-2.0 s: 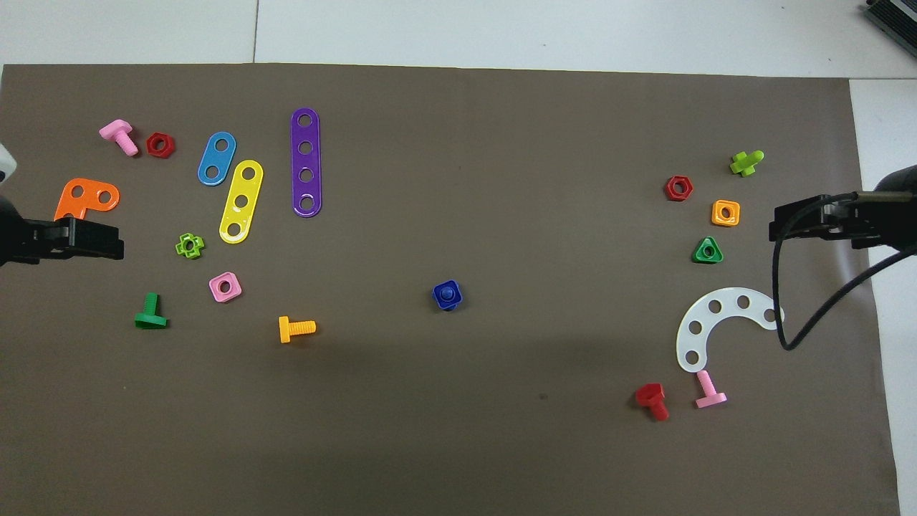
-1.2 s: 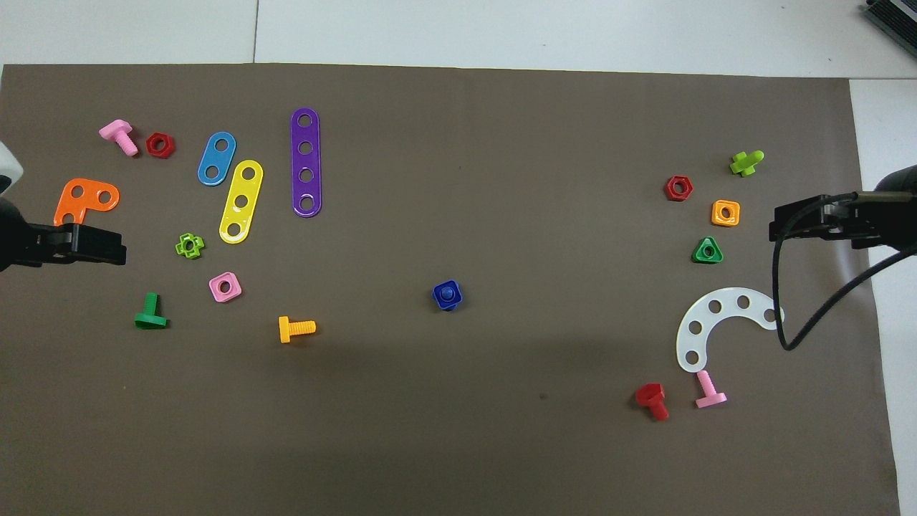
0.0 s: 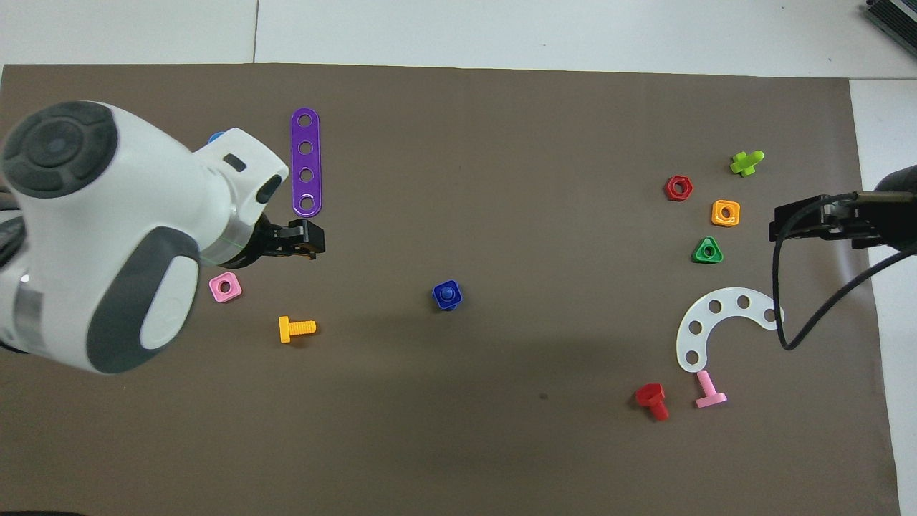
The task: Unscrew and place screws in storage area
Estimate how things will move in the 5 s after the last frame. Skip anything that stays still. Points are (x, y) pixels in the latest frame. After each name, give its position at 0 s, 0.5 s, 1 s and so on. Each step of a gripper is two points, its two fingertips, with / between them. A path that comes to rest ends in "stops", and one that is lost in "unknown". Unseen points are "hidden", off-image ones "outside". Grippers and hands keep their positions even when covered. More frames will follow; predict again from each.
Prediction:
blue square nut: (447, 294) (447, 294) (447, 294) hidden hidden hidden (450, 282) (423, 261) (325, 247) (294, 261) (296, 267)
robot's left gripper: (361, 246)/(303, 256) (434, 261)/(385, 275) (463, 274)/(422, 289) (466, 277)/(430, 290) (465, 281)/(433, 293) (459, 284)/(436, 292) (459, 274)/(435, 283) (429, 246)/(404, 256) (323, 229)/(297, 232) (307, 258)/(283, 259) (303, 250)/(254, 250)

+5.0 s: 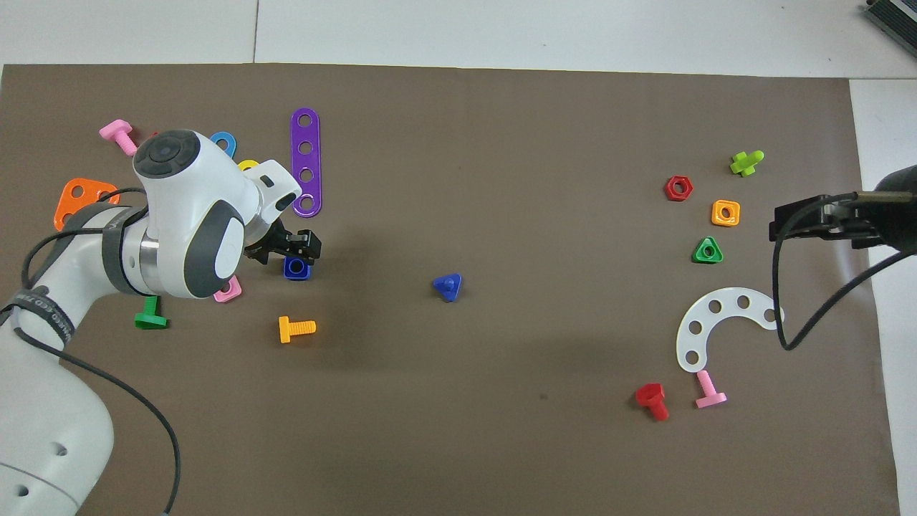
blue triangular-head screw: (449, 287) (449, 287) (449, 287) (449, 287) hidden hidden hidden hidden hidden (598, 246) (643, 239)
robot's left gripper: (302, 248)/(252, 249) (171, 243)/(108, 250) (96, 284)/(18, 293) (80, 258)/outside stops
robot's right gripper: (854, 239)/(776, 232) (811, 234)/(734, 231) (653, 241)/(583, 239) (518, 258)/(459, 255) (472, 274)/(423, 274) (462, 288)/(422, 291) (465, 287)/(431, 288) (453, 286)/(443, 285) (507, 262)/(496, 260) (615, 238)/(605, 237) (666, 235)/(655, 235)

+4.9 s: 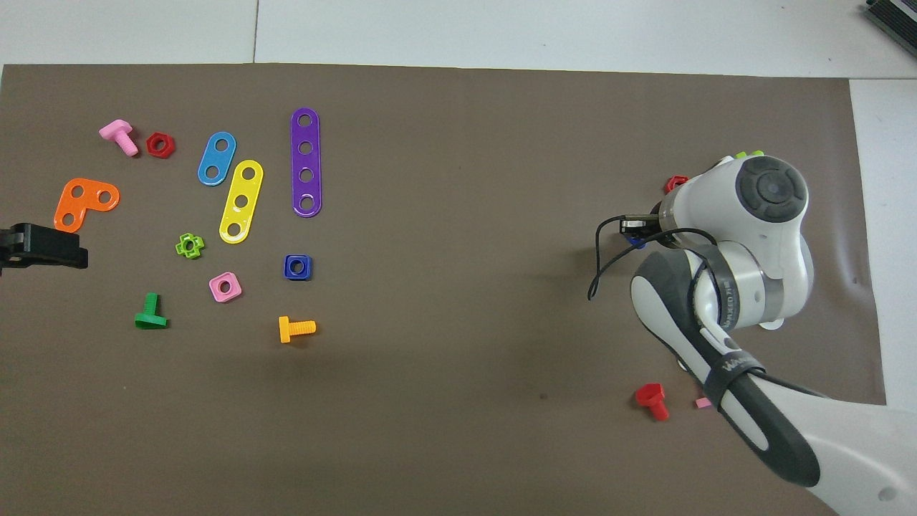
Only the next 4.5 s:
robot's right gripper: (665, 234)/(655, 234) (667, 239)/(657, 238) (677, 240)/(654, 238) (718, 223)/(663, 219) (795, 218)/(723, 212) (846, 229)/(765, 221) (847, 238)/(766, 235) stops

